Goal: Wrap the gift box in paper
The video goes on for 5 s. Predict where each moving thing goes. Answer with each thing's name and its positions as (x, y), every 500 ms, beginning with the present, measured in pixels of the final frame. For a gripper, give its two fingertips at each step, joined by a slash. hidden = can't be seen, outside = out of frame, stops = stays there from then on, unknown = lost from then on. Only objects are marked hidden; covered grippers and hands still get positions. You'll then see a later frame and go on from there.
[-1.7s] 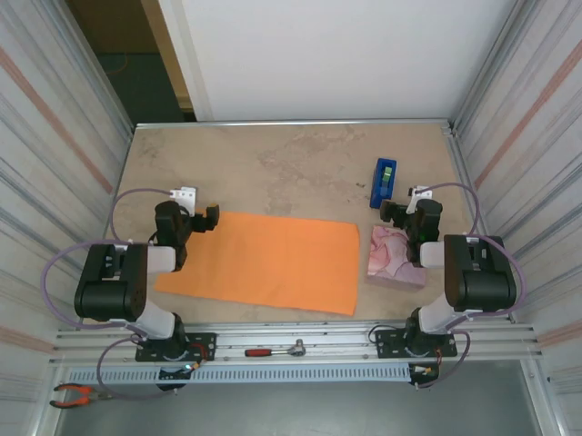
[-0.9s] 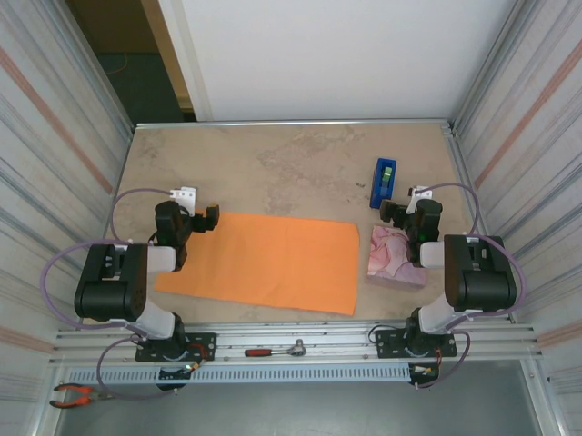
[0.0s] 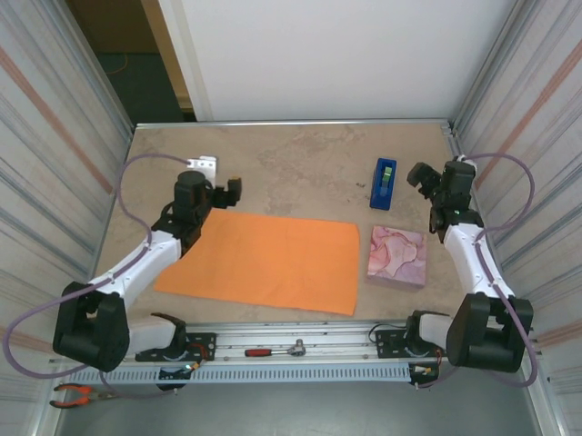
pink marbled gift box: (397, 258) (397, 258) (397, 257) (397, 255) (385, 242) (332, 242) (277, 243) (273, 242) (273, 241) (274, 233) (276, 218)
orange wrapping paper: (262, 260) (262, 260) (262, 260) (262, 260) (262, 260) (262, 260) (262, 260) (262, 258) (263, 256) (264, 248) (266, 234)
robot's left gripper: (201, 175)/(234, 179) (313, 220)/(334, 227) (354, 252)/(373, 255) (370, 254)/(385, 257) (362, 241)/(373, 242) (308, 227)/(319, 226) (249, 246)/(260, 242) (227, 240)/(239, 231) (226, 244)/(237, 235) (227, 239)/(238, 229) (220, 225)/(233, 215)
robot's right gripper: (420, 171)/(447, 189) (416, 230)/(438, 254) (406, 245)/(426, 269) (404, 245)/(421, 268) (397, 238)/(411, 253) (344, 223)/(361, 232) (278, 236)/(300, 241) (297, 227)/(322, 237) (319, 245)/(321, 246) (322, 232)/(322, 232) (321, 211)/(323, 212)

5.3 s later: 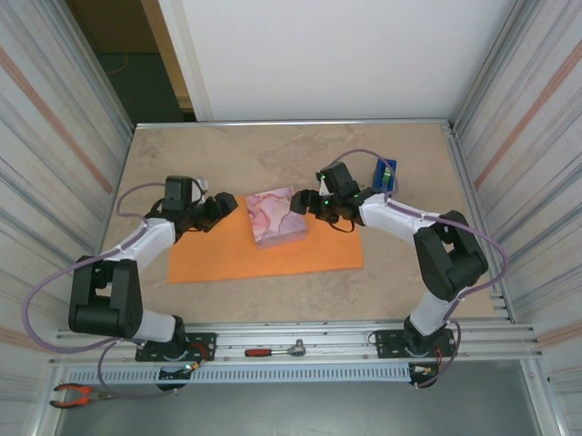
robot's left gripper: (223, 216)/(236, 205) (246, 226)/(258, 218) (251, 227)/(260, 221) (246, 234)/(255, 229) (245, 234)/(255, 229) (246, 229)/(256, 223) (247, 227)/(256, 222) (246, 229)/(255, 224) (246, 230)/(254, 225) (246, 229)/(254, 224) (242, 233)/(251, 226)
robot's right gripper: (294, 206)/(314, 211) (289, 214)/(309, 220) (290, 216)/(301, 220) (285, 225)/(297, 229) (285, 229)/(297, 232) (286, 228)/(298, 232) (287, 227)/(299, 231) (287, 227)/(298, 230) (287, 227)/(298, 231) (288, 224)/(298, 228) (291, 223)/(310, 231)

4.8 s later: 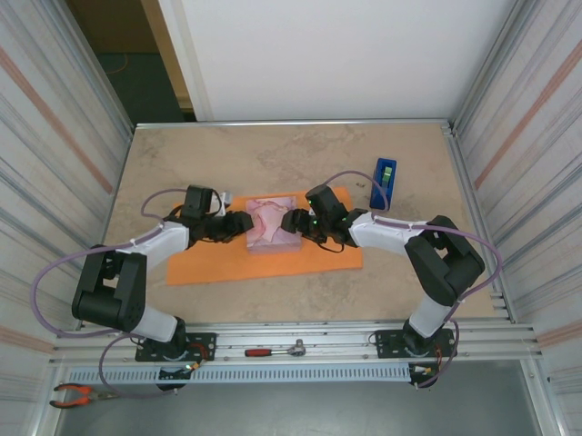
orange wrapping paper: (265, 235) (265, 235) (264, 235) (263, 235) (258, 235) (253, 235) (241, 233) stops
robot's left gripper: (246, 230)/(254, 225) (233, 229)/(245, 220) (230, 230)/(244, 221) (230, 230)/(244, 221) (231, 221)/(245, 212) (234, 214)/(248, 206) (257, 205)/(272, 199) (275, 212)/(279, 210) (263, 215)/(264, 215) (258, 220)/(258, 220) (237, 218)/(251, 211)
robot's right gripper: (285, 224)/(301, 230) (318, 226)/(338, 234) (348, 252)/(368, 262) (335, 249)/(349, 255) (328, 236)/(343, 240) (328, 236)/(328, 236) (289, 238)/(290, 238) (285, 241)/(291, 239) (290, 223)/(308, 223) (275, 220)/(283, 220) (272, 222)/(278, 222)

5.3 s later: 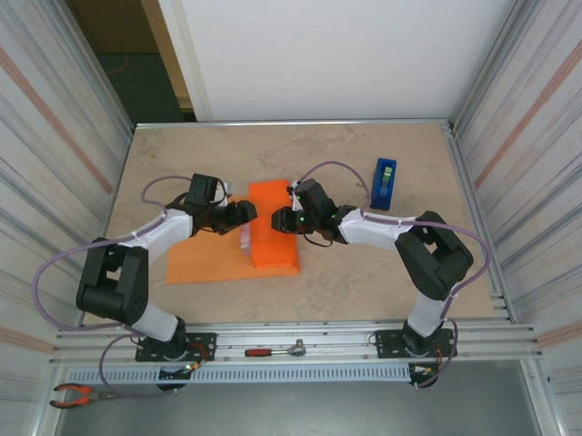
pink marbled gift box: (267, 225) (281, 226) stops
orange wrapping paper: (238, 234) (255, 234) (259, 234) (259, 234) (261, 234) (268, 234) (277, 234) (279, 235) (279, 235) (276, 235) (274, 235)
robot's left gripper: (241, 223)/(256, 215) (255, 225)/(264, 221) (257, 224)/(265, 221) (257, 224)/(265, 221) (257, 224)/(265, 221) (257, 225)/(266, 221) (256, 221)/(268, 217) stops
robot's right gripper: (272, 222)/(278, 222) (283, 205)/(297, 208) (303, 219)/(318, 222) (299, 217)/(321, 222) (298, 222)/(321, 225) (315, 231)/(316, 231) (298, 222)/(299, 222) (340, 222)/(361, 230) (355, 246)/(376, 256) (342, 243)/(360, 252) (338, 222)/(355, 229)

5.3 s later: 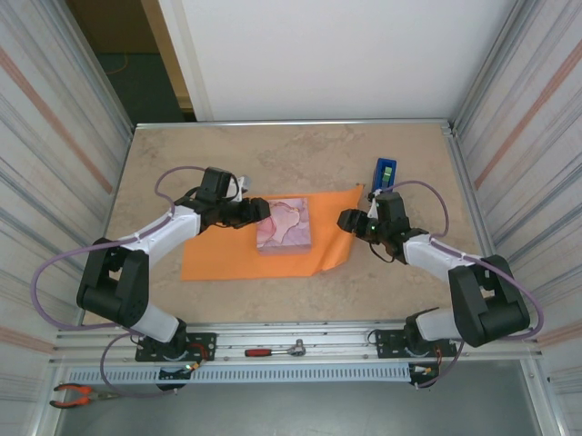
orange wrapping paper: (272, 234) (275, 234) (275, 234) (266, 233) (257, 233) stops
robot's left gripper: (258, 217)/(270, 213) (258, 217)/(271, 213) (258, 217)/(271, 213) (260, 214)/(273, 210) (280, 200)/(293, 197) (288, 205)/(300, 202) (286, 203)/(287, 203) (273, 214)/(273, 214) (259, 213)/(266, 211) (250, 216)/(266, 211) (255, 219)/(263, 217)
robot's right gripper: (340, 218)/(354, 224) (349, 215)/(362, 221) (346, 229)/(356, 232) (326, 229)/(327, 229) (302, 236)/(302, 236) (300, 237)/(300, 237) (302, 217)/(321, 216) (297, 216)/(301, 216) (285, 223)/(285, 223) stops

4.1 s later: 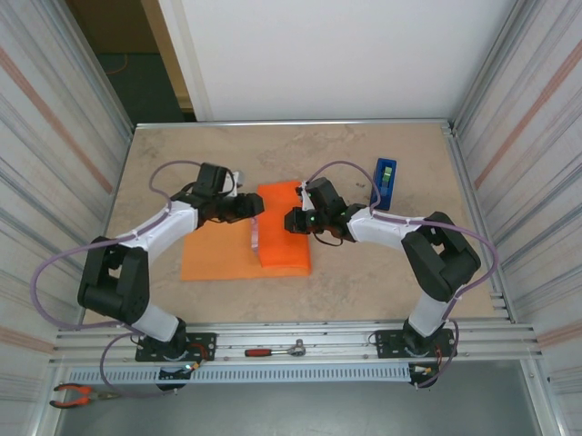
orange wrapping paper: (250, 233) (252, 233) (254, 233) (255, 233) (255, 233) (255, 233) (255, 233) (255, 233) (260, 232) stops
robot's left gripper: (250, 212)/(263, 208) (252, 218)/(268, 213) (256, 219)/(264, 217) (261, 219)/(267, 218) (261, 219)/(267, 218) (227, 225)/(238, 220) (191, 255)/(205, 244) (187, 260)/(202, 247) (214, 253)/(229, 242) (213, 216)/(226, 206) (206, 229)/(214, 221)
robot's right gripper: (284, 223)/(285, 223) (282, 223)/(283, 223) (284, 223)/(285, 223) (293, 202)/(297, 203) (288, 211)/(288, 211) stops

